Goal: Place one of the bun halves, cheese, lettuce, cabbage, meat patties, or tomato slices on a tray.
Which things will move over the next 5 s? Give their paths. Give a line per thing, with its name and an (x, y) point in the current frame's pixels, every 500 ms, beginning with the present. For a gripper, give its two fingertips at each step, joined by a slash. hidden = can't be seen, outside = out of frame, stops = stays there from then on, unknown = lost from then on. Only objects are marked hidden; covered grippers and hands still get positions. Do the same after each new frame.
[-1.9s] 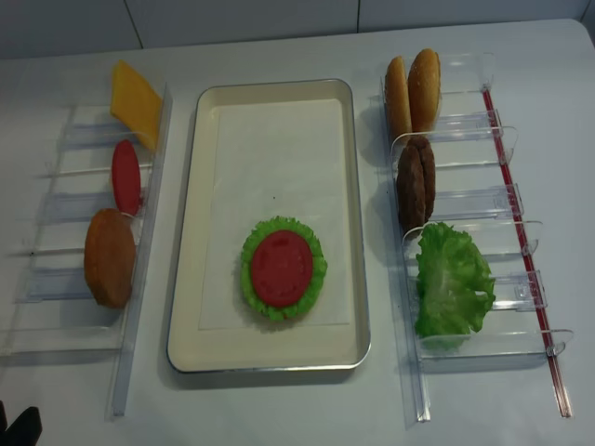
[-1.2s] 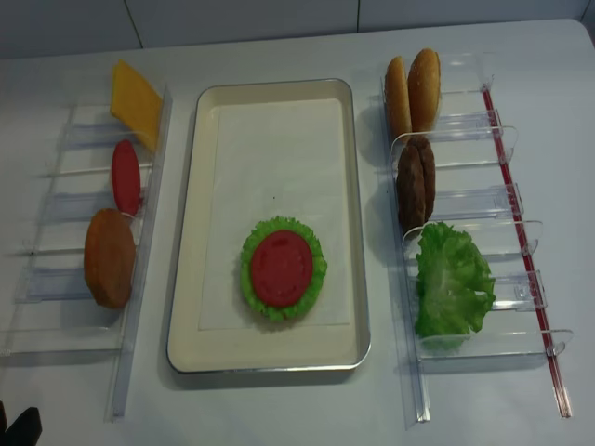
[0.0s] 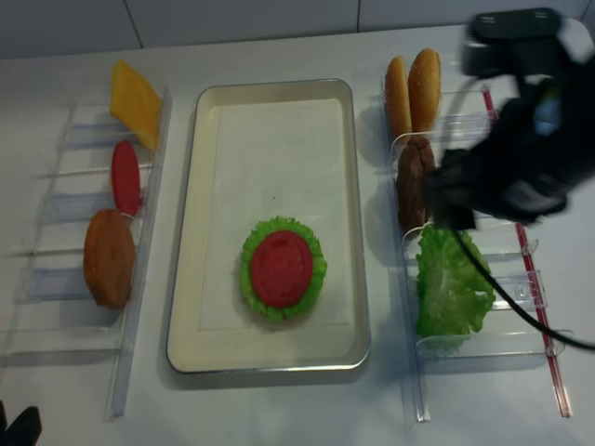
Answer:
brown meat patty: (411, 189) (411, 189) (411, 189) (411, 189) (408, 189) (406, 189) (406, 189) (405, 188) (407, 180) (407, 167) (346, 178)
right gripper: (439, 224)/(468, 226) (395, 209)/(450, 204) (387, 207)/(441, 202) (379, 204)/(432, 201) (374, 206)/(425, 203) (370, 207)/(418, 204) (393, 197)/(418, 197) (397, 195)/(414, 195) (399, 182)/(415, 181) (401, 167)/(416, 166) (343, 178)/(357, 178)

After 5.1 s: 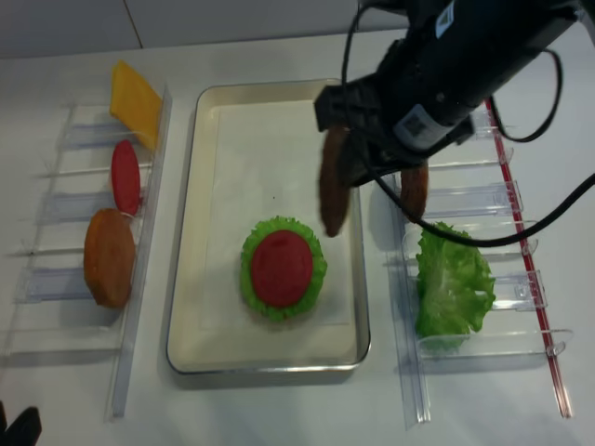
brown meat patty: (335, 180) (272, 221) (266, 247) (270, 254) (276, 257) (278, 258) (281, 261) stops
right gripper: (333, 180)/(347, 181) (273, 210)/(286, 218) (266, 231)/(279, 238) (275, 237)/(288, 245) (288, 241)/(299, 248) (293, 244)/(306, 249) (300, 253)/(326, 251) (364, 247)/(394, 248) (439, 239)/(471, 244) (513, 230)/(548, 241) outside

